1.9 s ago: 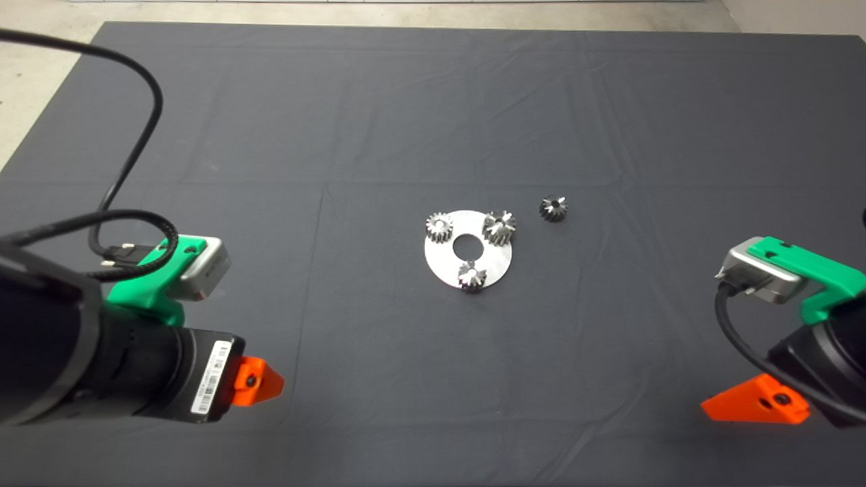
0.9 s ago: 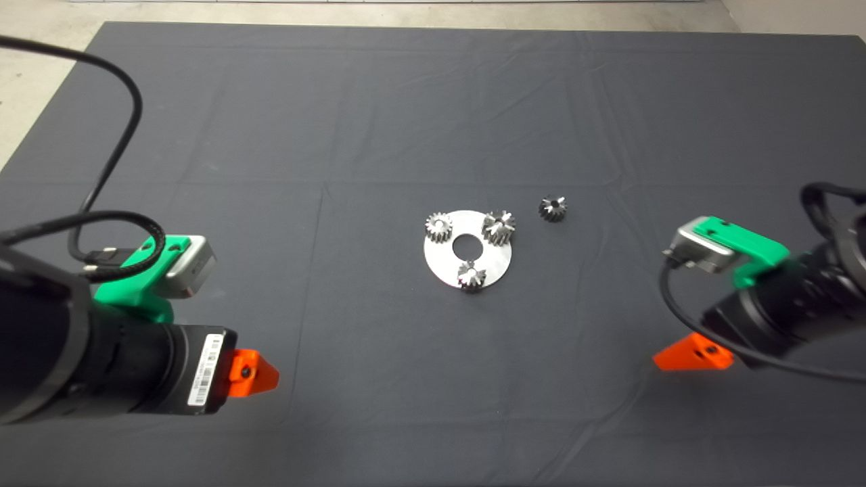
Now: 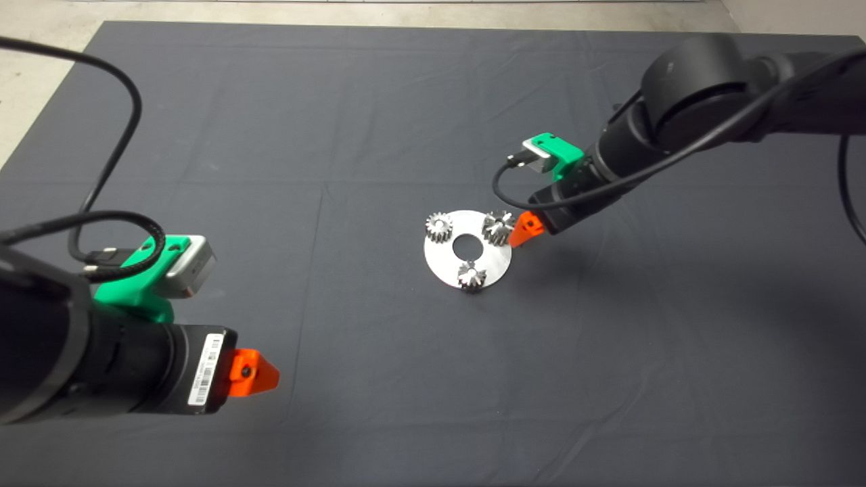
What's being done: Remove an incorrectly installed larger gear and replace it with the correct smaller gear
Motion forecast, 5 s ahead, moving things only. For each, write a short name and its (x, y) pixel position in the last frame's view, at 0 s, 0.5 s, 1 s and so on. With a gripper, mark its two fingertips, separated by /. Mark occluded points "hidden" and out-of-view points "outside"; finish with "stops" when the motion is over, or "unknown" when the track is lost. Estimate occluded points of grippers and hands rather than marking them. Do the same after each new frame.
robot's right gripper: (515, 241)/(562, 218) (492, 233)/(535, 211) (467, 228)/(508, 201) (483, 238)/(522, 207) (484, 246)/(522, 215) (484, 242)/(520, 212) (486, 243)/(517, 217) (486, 248)/(513, 225) (487, 244)/(514, 222) stops

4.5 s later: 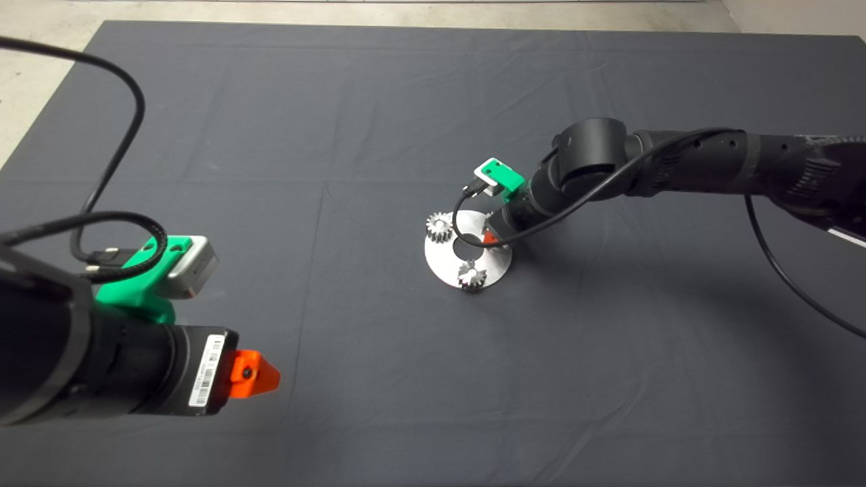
large metal gear: (499, 227) (499, 227) (499, 226) (499, 226) (499, 225) (498, 216) (505, 208) (555, 222) (590, 242) (598, 268) (602, 281)
robot's right gripper: (488, 240)/(513, 220) (489, 238)/(511, 221) (490, 237)/(509, 223) (488, 237)/(507, 223) (488, 237)/(507, 224) (487, 224)/(506, 210) (490, 219)/(509, 204) (544, 219)/(564, 205) (590, 257)/(611, 241) (596, 277)/(616, 259) (600, 305)/(618, 286)

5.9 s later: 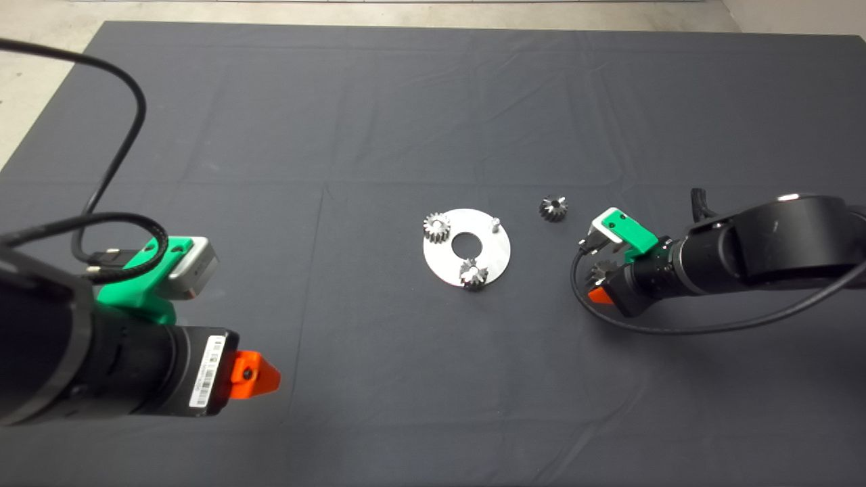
robot's right gripper: (596, 292)/(617, 276) (595, 292)/(617, 278) (594, 296)/(616, 282) (594, 300)/(615, 286) (593, 305)/(615, 290) (586, 301)/(612, 284) (588, 246)/(622, 225) (571, 227)/(610, 207) (552, 216)/(598, 200) (543, 212)/(588, 200) (546, 212)/(590, 204)

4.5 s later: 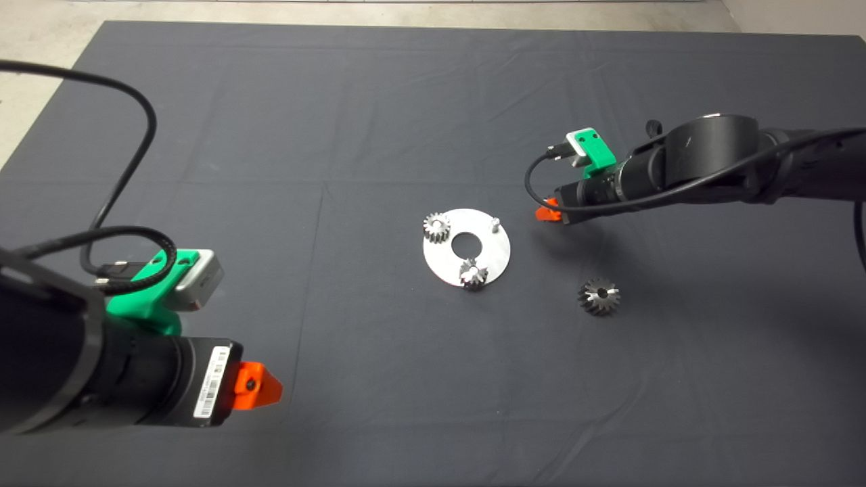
robot's right gripper: (543, 212)/(589, 200) (545, 212)/(590, 204) (545, 206)/(589, 199) (532, 200)/(575, 194) (531, 211)/(573, 205) (531, 208)/(573, 203) (534, 210)/(570, 205) stops

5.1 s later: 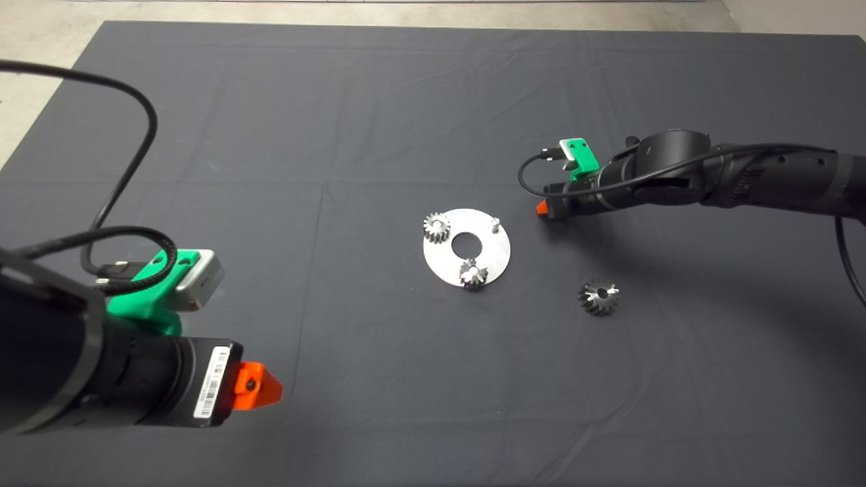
small metal gear: hidden (539, 208) (521, 198) (515, 205) (508, 212) (502, 219) stops
robot's right gripper: (544, 208)/(563, 205) (531, 206)/(550, 202) (512, 193)/(532, 187) (496, 208)/(515, 198) (497, 207)/(516, 198) (494, 221)/(513, 212) (496, 217)/(515, 208) (494, 221)/(513, 212) stops

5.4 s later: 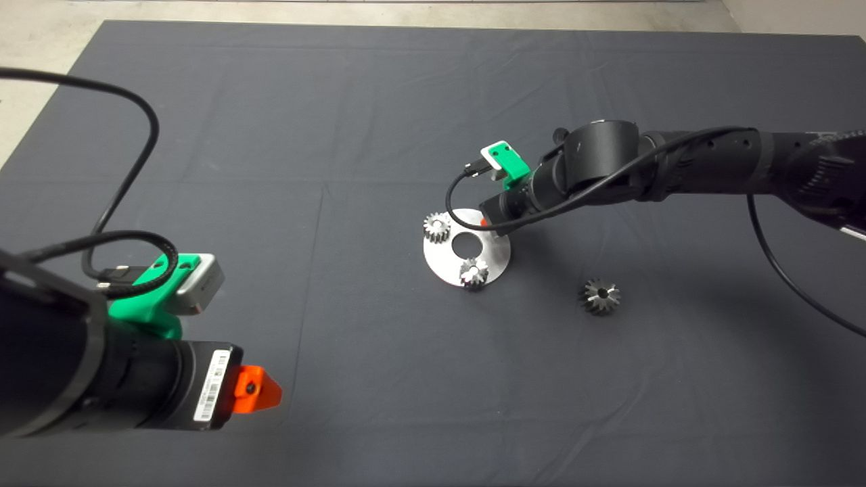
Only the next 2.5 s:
robot's right gripper: (487, 221)/(505, 212) (486, 222)/(505, 213) (486, 227)/(504, 218) (486, 227)/(504, 218) (485, 226)/(507, 216) (516, 162)/(545, 147)

